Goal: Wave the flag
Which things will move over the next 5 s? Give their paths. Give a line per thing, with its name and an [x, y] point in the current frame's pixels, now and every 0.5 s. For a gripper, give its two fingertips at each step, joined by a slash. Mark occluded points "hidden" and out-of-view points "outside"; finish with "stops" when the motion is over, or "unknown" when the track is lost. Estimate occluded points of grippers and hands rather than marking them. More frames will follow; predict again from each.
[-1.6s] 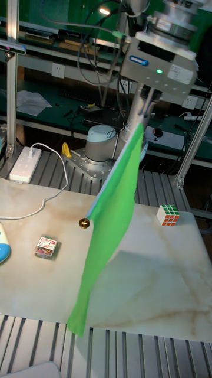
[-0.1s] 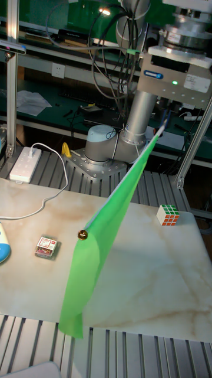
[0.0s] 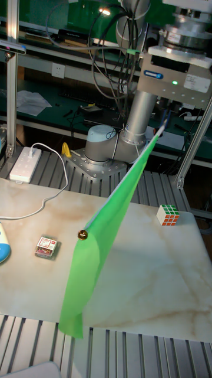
green flag on white pole: [101, 241] [101, 239] [100, 238] [109, 239] [118, 243] [111, 252] [110, 252] [119, 241] [121, 246] [123, 250] [121, 252]
robot gripper: [161, 126]/[167, 127] [158, 124]/[163, 126] [154, 123]/[160, 124] [166, 123]/[172, 124] [178, 123]/[184, 124] [145, 118]/[151, 120] [134, 118]/[140, 121] [152, 124]/[158, 126] [146, 124]/[153, 126] [141, 125]/[147, 127] [142, 126]/[148, 128]

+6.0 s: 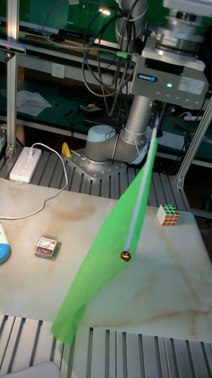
green flag on white pole: [109, 249] [113, 255] [111, 261] [101, 266] [90, 270] [85, 276] [83, 282] [86, 285] [86, 284] [85, 284] [83, 285]
robot gripper: [153, 129]/[159, 130] [156, 132]/[162, 133] [154, 140]/[161, 141] [145, 155]/[152, 156] [137, 170]/[144, 171] [132, 179]/[139, 180] [130, 184]/[136, 185] [125, 183]/[132, 184] [125, 180]/[132, 182] [125, 181]/[132, 182] [125, 183]/[132, 184]

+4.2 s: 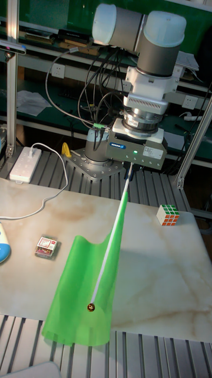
green flag on white pole: [87, 284] [85, 285] [83, 285] [82, 284] [84, 284] [85, 283] [86, 285] [89, 289] [89, 295] [89, 301] [90, 303]
robot gripper: [125, 179]/[132, 181] [125, 181]/[132, 183] [125, 183]/[132, 184] [124, 182]/[131, 183] [124, 184]/[131, 186] [125, 186]/[131, 188] [123, 194]/[130, 196] [120, 209]/[126, 211] [118, 219]/[124, 221] [116, 229]/[122, 230] [114, 231]/[126, 233]

